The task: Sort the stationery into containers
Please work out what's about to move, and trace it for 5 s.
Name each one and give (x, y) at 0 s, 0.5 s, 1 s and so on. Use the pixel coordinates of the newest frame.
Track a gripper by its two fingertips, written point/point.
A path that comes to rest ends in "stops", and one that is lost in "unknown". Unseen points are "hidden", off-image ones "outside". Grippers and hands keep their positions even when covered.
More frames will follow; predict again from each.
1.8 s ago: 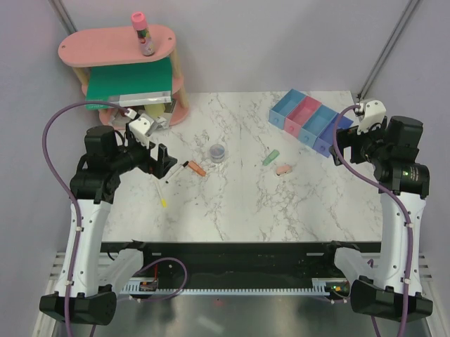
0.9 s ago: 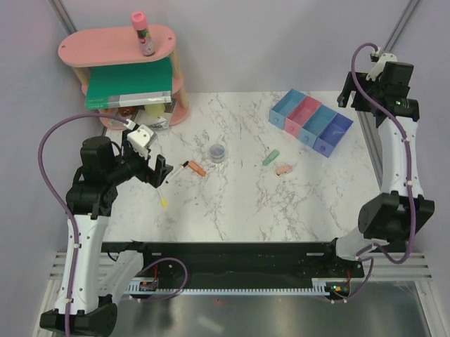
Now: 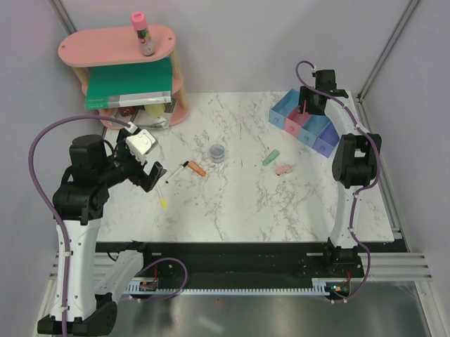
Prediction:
four-bin blue and pink organizer: (311, 123) (305, 124) (291, 125) (264, 128) (250, 132) (245, 136) (244, 138) (243, 137) (246, 137) stops
small round clear jar: (217, 152) (217, 152) (217, 152) (217, 153) (216, 156) (212, 163) (211, 166) stops
robot's left gripper: (145, 148)/(165, 169) (146, 148)/(166, 169) (147, 148)/(167, 169) (147, 153)/(167, 175) (148, 156)/(168, 178) (150, 160)/(169, 182) (155, 165)/(172, 186) (155, 166)/(172, 187) (156, 166)/(173, 186) (157, 167)/(174, 187) (160, 168)/(179, 181)
robot's right gripper: (301, 112)/(318, 113) (299, 120)/(309, 120) (282, 127)/(290, 125) (256, 132)/(264, 130) (244, 134)/(251, 132) (241, 144)/(247, 141) (238, 136)/(245, 134) (238, 131)/(246, 130) (245, 130)/(253, 130) (241, 123)/(251, 124) (247, 124)/(269, 116)

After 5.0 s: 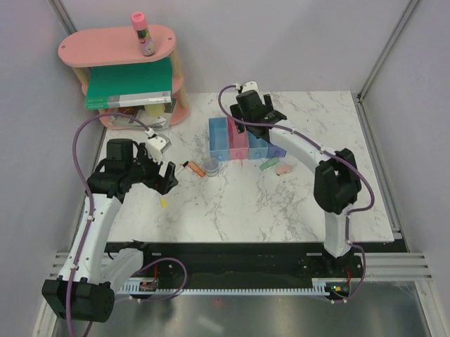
robot's left gripper: (159, 168)/(177, 182) (187, 168)/(205, 181) (197, 158)/(214, 171) (203, 155)/(219, 168) (208, 156)/(219, 165) (208, 156)/(221, 166) (208, 158)/(219, 167) (200, 143)/(212, 154) (215, 121)/(226, 132) (211, 115)/(222, 124) (215, 118)/(225, 126)
robot's right gripper: (245, 123)/(267, 116) (286, 141)/(309, 128) (304, 143)/(327, 131) (303, 144)/(326, 132) (302, 144)/(326, 133) stops

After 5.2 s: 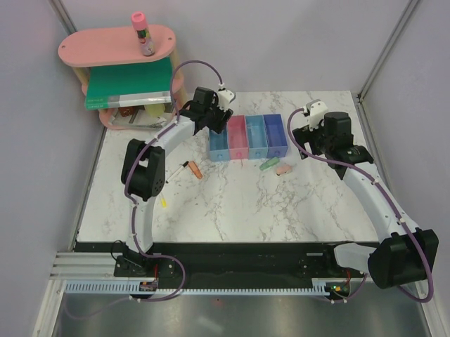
small pink stapler: (283, 169) (283, 169) (283, 169) (283, 169) (283, 169) (283, 169) (282, 173) hidden hidden (272, 175) (240, 134)
robot's left gripper: (215, 118)/(226, 126) (215, 119)/(226, 128) (214, 120)/(226, 130) (199, 117)/(214, 128) (167, 139)/(185, 153) (158, 147)/(177, 161) (158, 147)/(176, 161) (157, 147)/(176, 161) (157, 147)/(176, 162) (157, 148)/(175, 163) (155, 161)/(173, 176)
robot's right gripper: (301, 146)/(324, 135) (294, 156)/(315, 143) (290, 165)/(306, 149) (289, 174)/(299, 156) (284, 176)/(289, 157) (283, 176)/(287, 163) (286, 177)/(287, 170) (285, 183)/(286, 173) (284, 179)/(285, 174) (277, 180)/(277, 175) (241, 132)/(243, 127)

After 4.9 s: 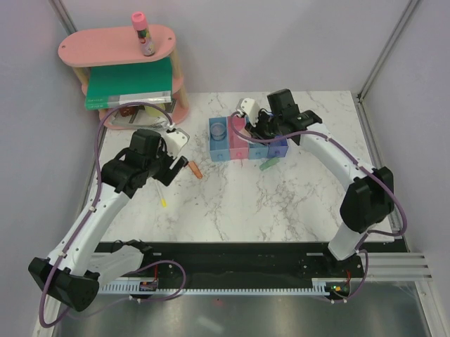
small pink stapler: (246, 133) (220, 136) (215, 139) hidden hidden hidden (221, 148) stops
white marker with black cap: (176, 172) (176, 172) (176, 172) (176, 172) (176, 172) (176, 172) hidden (176, 172) (177, 172) (177, 168) (183, 154)
robot's left gripper: (155, 157)/(173, 172) (156, 164)/(174, 179) (157, 164)/(174, 179) (159, 166)/(176, 181) (161, 167)/(177, 182) (161, 167)/(178, 183) (163, 171)/(179, 185) (166, 170)/(182, 182) (167, 169)/(181, 178) (176, 169)/(176, 169) (182, 156)/(182, 156)
robot's right gripper: (252, 139)/(254, 135) (223, 138)/(225, 133) (221, 141)/(223, 136) (223, 143)/(224, 138) (223, 145)/(225, 140) (221, 149)/(225, 134) (222, 147)/(227, 131) (238, 122)/(250, 101) (253, 147)/(263, 126) (261, 141)/(273, 120) (283, 132)/(301, 116)

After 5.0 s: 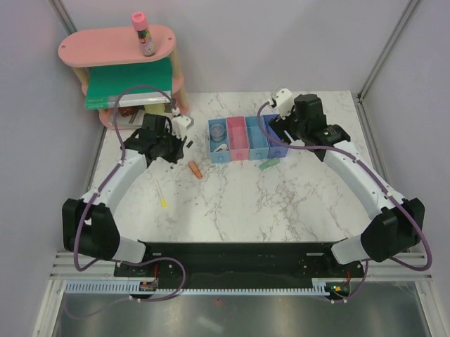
white marker with black cap: (182, 154) (210, 138) (236, 125) (247, 127) (256, 135) (259, 140) stops
robot's left gripper: (182, 155)/(182, 155) (221, 131)/(221, 131) (238, 124)/(238, 124) (249, 129)/(249, 129) (257, 131)/(259, 131) (253, 133)/(260, 134) (178, 134)/(196, 142) (145, 188)/(165, 193) (151, 194)/(169, 198) (155, 194)/(168, 197) (152, 188)/(165, 191)
robot's right gripper: (283, 132)/(301, 116) (299, 134)/(320, 124) (305, 134)/(327, 125) (305, 135)/(327, 126) (305, 139)/(327, 131) stops

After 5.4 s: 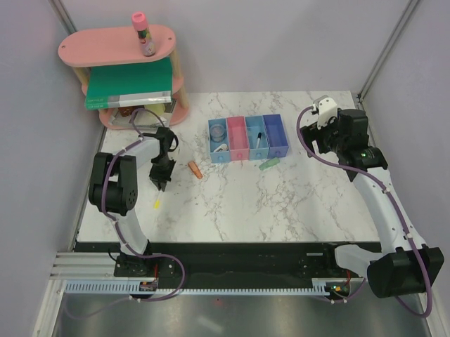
white marker with yellow cap: (160, 194) (178, 167) (203, 138) (224, 135) (231, 133) (231, 134) (231, 134) (232, 130) (242, 121) (255, 120) (258, 124)
robot's left gripper: (161, 189)/(162, 190) (168, 183)/(168, 183) (205, 132)/(205, 132) (227, 130)/(227, 130) (233, 127)/(233, 127) (233, 130)/(233, 130) (233, 129)/(233, 129) (223, 129)/(230, 138) (189, 142)/(202, 150) (187, 162)/(199, 167) (185, 169)/(198, 172)
robot's right gripper: (304, 142)/(325, 130) (296, 151)/(315, 137) (271, 160)/(279, 143) (237, 158)/(240, 139) (227, 161)/(229, 141) (227, 153)/(228, 135) (226, 146)/(226, 140) (226, 141)/(226, 139) (241, 114)/(242, 113) (249, 125)/(249, 124) (255, 132)/(256, 131)

